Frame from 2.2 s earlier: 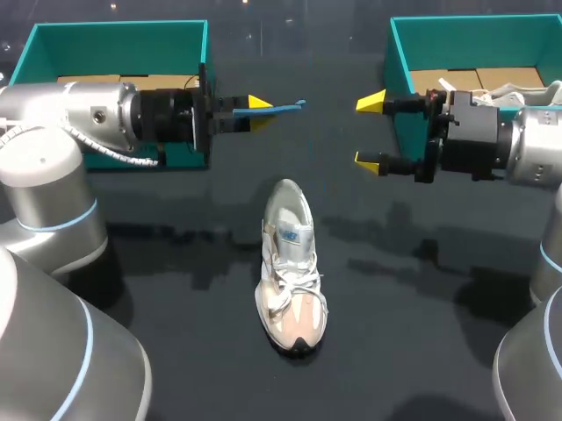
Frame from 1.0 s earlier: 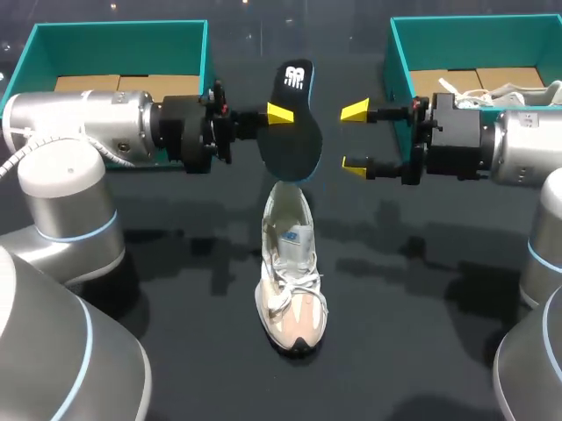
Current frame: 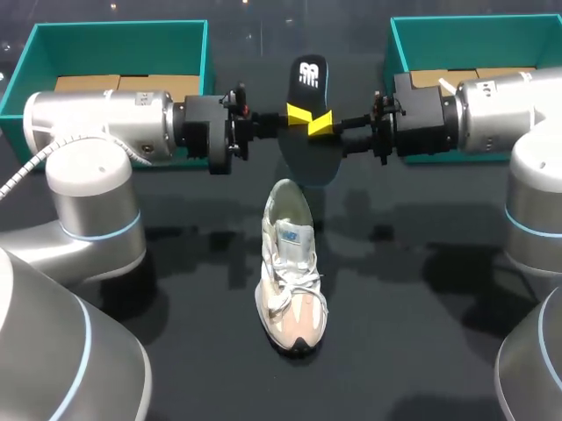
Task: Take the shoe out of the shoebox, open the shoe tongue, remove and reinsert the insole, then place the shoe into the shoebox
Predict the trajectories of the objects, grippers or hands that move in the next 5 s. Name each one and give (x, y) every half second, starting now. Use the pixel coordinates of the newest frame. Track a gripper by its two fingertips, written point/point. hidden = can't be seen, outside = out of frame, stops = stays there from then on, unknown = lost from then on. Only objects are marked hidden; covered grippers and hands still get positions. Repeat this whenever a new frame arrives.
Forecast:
black insole: (310, 125) (310, 124) (312, 124) (320, 128) (321, 124) (322, 122) (322, 120) (313, 130) (303, 134) (293, 135) (287, 137)
robot's left gripper: (311, 122)/(311, 124) (311, 121)/(311, 124) (304, 117)/(304, 134) (273, 100)/(268, 153) (258, 82)/(247, 137) (264, 85)/(242, 137) (256, 125)/(234, 170) (253, 142)/(238, 183) (241, 159)/(228, 203) (237, 184)/(227, 225) (239, 192)/(229, 232)
robot's right gripper: (308, 132)/(311, 144) (306, 137)/(306, 140) (308, 137)/(308, 140) (315, 142)/(316, 144) (317, 140)/(317, 141) (315, 138)/(316, 139) (318, 133)/(319, 134) (312, 146)/(313, 146) (302, 157)/(303, 157) (286, 162)/(287, 162) (284, 161)/(284, 161)

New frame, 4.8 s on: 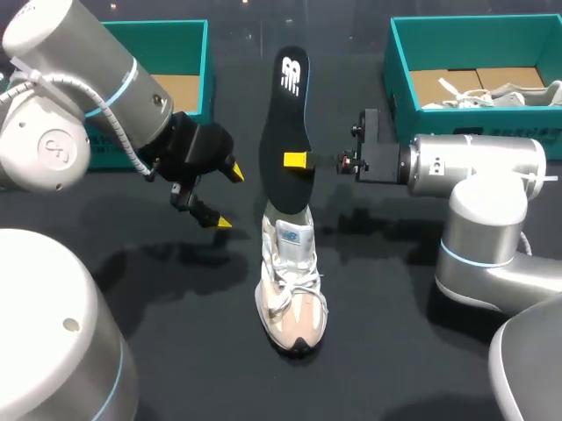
black insole: (286, 136) (289, 139) (288, 139) (289, 144) (289, 149) (290, 153) (290, 167) (290, 183) (288, 191) stops
robot's left gripper: (237, 185)/(227, 226) (246, 200)/(239, 241) (251, 201)/(245, 241) (255, 198)/(252, 237) stops
robot's right gripper: (284, 161)/(284, 161) (285, 166)/(285, 166) (285, 166)/(285, 166) (285, 170)/(285, 170) (285, 174)/(285, 173) (286, 180)/(286, 180) (286, 193)/(286, 193) (286, 212)/(286, 211) (283, 223)/(283, 223) (280, 221)/(281, 219) (278, 218)/(279, 214)

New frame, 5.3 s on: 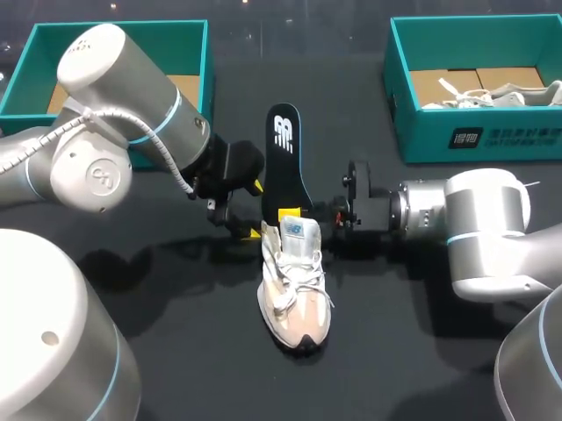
black insole: (286, 186) (286, 187) (287, 197) (289, 212) (290, 217) (291, 217) (292, 226) (292, 236) (292, 250) (293, 259) (294, 264)
robot's right gripper: (278, 216)/(278, 211) (275, 205)/(276, 200) (275, 191)/(275, 190) (279, 218)/(279, 218) (276, 212)/(277, 206) (278, 193)/(278, 191) (279, 221)/(280, 220) (271, 203)/(273, 198) (274, 213)/(275, 212) (275, 215)/(276, 212) (277, 201)/(278, 199)

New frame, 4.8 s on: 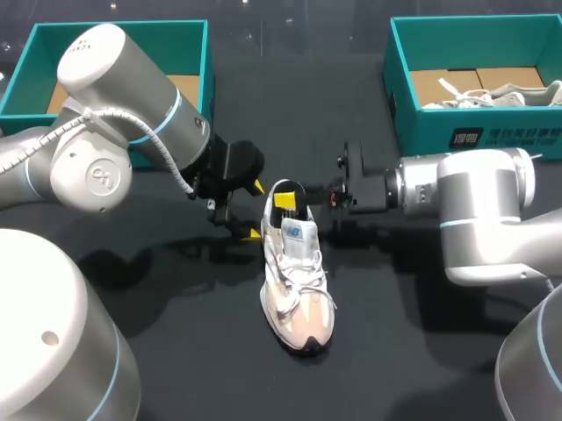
black insole: (293, 259) (295, 269) stops
robot's left gripper: (258, 198)/(256, 237) (258, 198)/(256, 237) (258, 198)/(256, 237) (258, 198)/(256, 237) (259, 198)/(256, 237) (251, 194)/(245, 233) (225, 181)/(208, 220) (190, 149)/(167, 186) (162, 124)/(133, 158) (152, 110)/(121, 142) (143, 106)/(107, 137)
robot's right gripper: (274, 202)/(277, 197) (277, 218)/(277, 218) (273, 213)/(277, 207) (277, 210)/(277, 210) (274, 215)/(277, 212) (278, 198)/(290, 189) (301, 177)/(315, 172) (312, 153)/(332, 155) (319, 157)/(331, 159) (312, 168)/(312, 168) (291, 189)/(291, 189)

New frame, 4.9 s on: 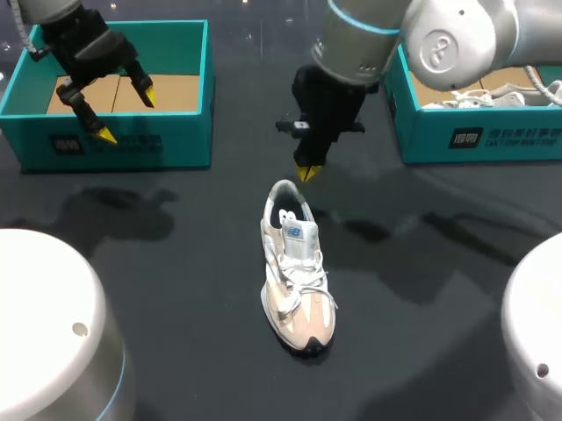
robot's left gripper: (148, 109)/(114, 141) (132, 96)/(94, 125) stops
robot's right gripper: (300, 179)/(300, 179) (272, 199)/(272, 199) (284, 208)/(284, 208) (284, 209)/(284, 209) (299, 221)/(299, 221) (300, 221)/(300, 221) (302, 236)/(302, 236) (298, 229)/(299, 229) (297, 238)/(297, 238) (294, 240)/(294, 240) (290, 237)/(294, 236)

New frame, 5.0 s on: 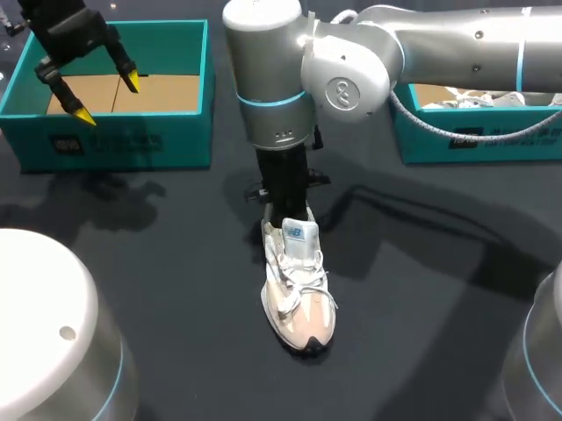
robot's right gripper: (290, 237)/(294, 236) (271, 241)/(306, 233) (264, 246)/(311, 237) (266, 248)/(315, 240) (271, 244)/(318, 232) (267, 242)/(312, 227) (264, 235)/(308, 219) (264, 238)/(299, 221) (258, 236)/(298, 214) (270, 230)/(301, 214) (279, 226)/(297, 216)

